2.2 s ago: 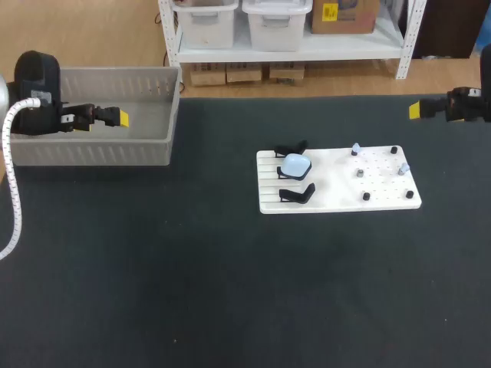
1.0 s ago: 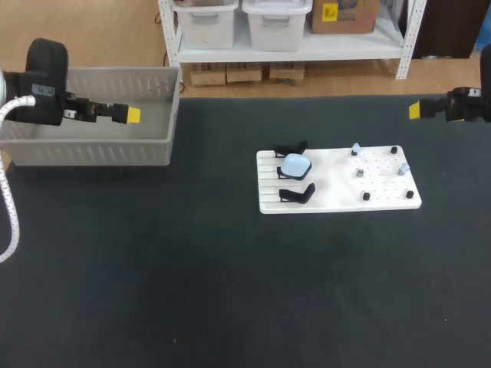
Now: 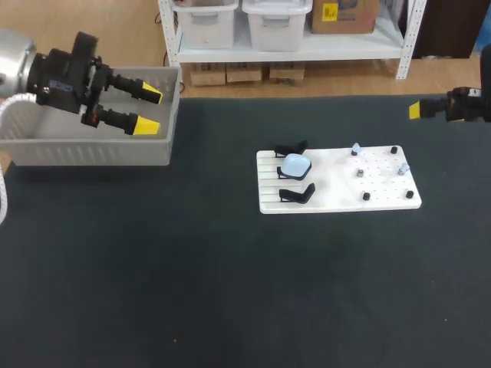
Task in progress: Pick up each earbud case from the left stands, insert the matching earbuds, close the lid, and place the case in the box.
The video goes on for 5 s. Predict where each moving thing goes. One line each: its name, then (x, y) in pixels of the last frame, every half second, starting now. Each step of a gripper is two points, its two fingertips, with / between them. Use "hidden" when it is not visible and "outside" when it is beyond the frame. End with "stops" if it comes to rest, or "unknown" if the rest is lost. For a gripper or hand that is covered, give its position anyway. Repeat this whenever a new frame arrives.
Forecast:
robot's left gripper: (160, 99)/(157, 126) (188, 113)/(182, 141) (221, 119)/(215, 144) (243, 125)/(235, 152) (260, 137)/(253, 163) (276, 147)/(272, 174) (286, 155)/(283, 178) stops

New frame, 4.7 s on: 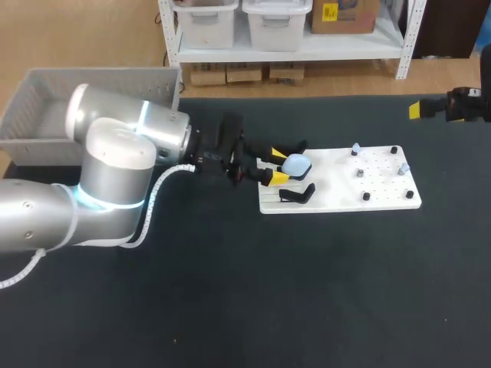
light blue earbud case: (296, 165) (296, 165) (296, 165) (296, 165) (296, 165) (296, 165) (296, 165) (294, 162) (281, 145) (269, 128) (263, 122)
robot's left gripper: (286, 162)/(287, 177) (285, 156)/(286, 177) (287, 161)/(287, 175) (289, 161)/(289, 176) (290, 160)/(290, 176) (291, 160)/(290, 177) (292, 162)/(291, 177) (292, 163)/(291, 171) (274, 136)/(273, 143) (255, 119)/(253, 127) (262, 123)/(260, 132)

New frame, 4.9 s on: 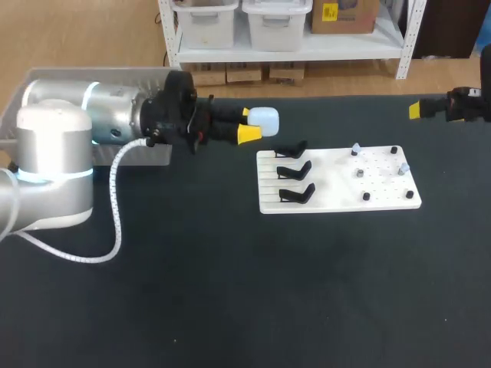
light blue earbud case: (263, 122) (262, 123) (266, 124) (274, 124) (278, 127) stops
robot's left gripper: (263, 121)/(261, 130) (262, 123)/(260, 132) (264, 123)/(263, 132) (274, 124)/(272, 133) (278, 126)/(277, 135) (278, 126)/(277, 136) (278, 126)/(277, 136) (278, 126)/(277, 136) (278, 126)/(277, 135) (278, 126)/(277, 136) (278, 130)/(277, 139)
robot's right gripper: (412, 114)/(446, 117) (412, 114)/(446, 117) (394, 127)/(427, 125) (370, 152)/(400, 140) (337, 160)/(369, 142) (304, 147)/(340, 130) (283, 144)/(321, 130) (277, 137)/(315, 126) (279, 133)/(317, 123) (286, 116)/(324, 106) (337, 130)/(373, 105)

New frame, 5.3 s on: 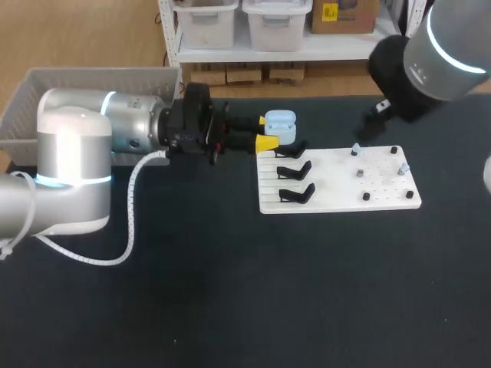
light blue earbud: (404, 168) (404, 168) (404, 168) (404, 168) (404, 168) (404, 168) (405, 168) (406, 168) (398, 160) (388, 149) (380, 139)
robot's right gripper: (363, 140)/(404, 116) (394, 154)/(435, 134) (396, 165)/(432, 147) (398, 170)/(419, 160) (397, 173)/(415, 165) (398, 172)/(414, 165) (400, 172)/(413, 166) (401, 171)/(412, 166) (401, 169)/(408, 165) (392, 143)/(399, 140) (370, 142)/(379, 138)

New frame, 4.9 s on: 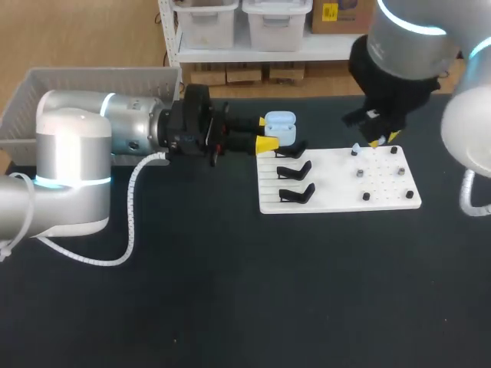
light blue earbud case: (280, 129) (280, 129) (284, 132) (286, 136) (286, 142) stops
light blue earbud: (381, 141) (377, 132) (359, 123) (345, 120) (339, 120) (331, 121) (313, 124) (308, 125) (301, 128) (296, 130) (291, 132)
robot's left gripper: (279, 131)/(278, 140) (279, 131)/(278, 140) (279, 131)/(278, 140) (289, 136)/(288, 146) (285, 144)/(284, 154) stops
robot's right gripper: (375, 143)/(384, 139) (373, 139)/(383, 136) (352, 121)/(363, 120) (335, 115)/(347, 116) (335, 120)/(346, 122) (339, 125)/(350, 127) (314, 124)/(323, 129) (309, 126)/(318, 131) (307, 126)/(316, 131) (293, 127)/(301, 131) (291, 131)/(298, 135)

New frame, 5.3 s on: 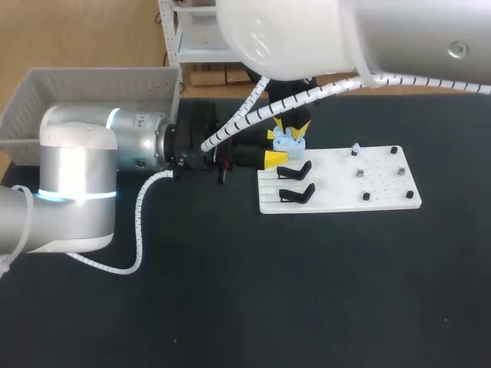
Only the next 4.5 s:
light blue earbud: (288, 133) (289, 134) (292, 134) (293, 137) (296, 140) stops
robot's right gripper: (291, 133)/(298, 137) (291, 135)/(298, 139) (295, 134)/(302, 138) (296, 137)/(303, 141) (285, 120)/(311, 137) (326, 102)/(354, 113) (336, 106)/(372, 123) (331, 102)/(379, 125) (326, 101)/(376, 118) (328, 118)/(376, 129)

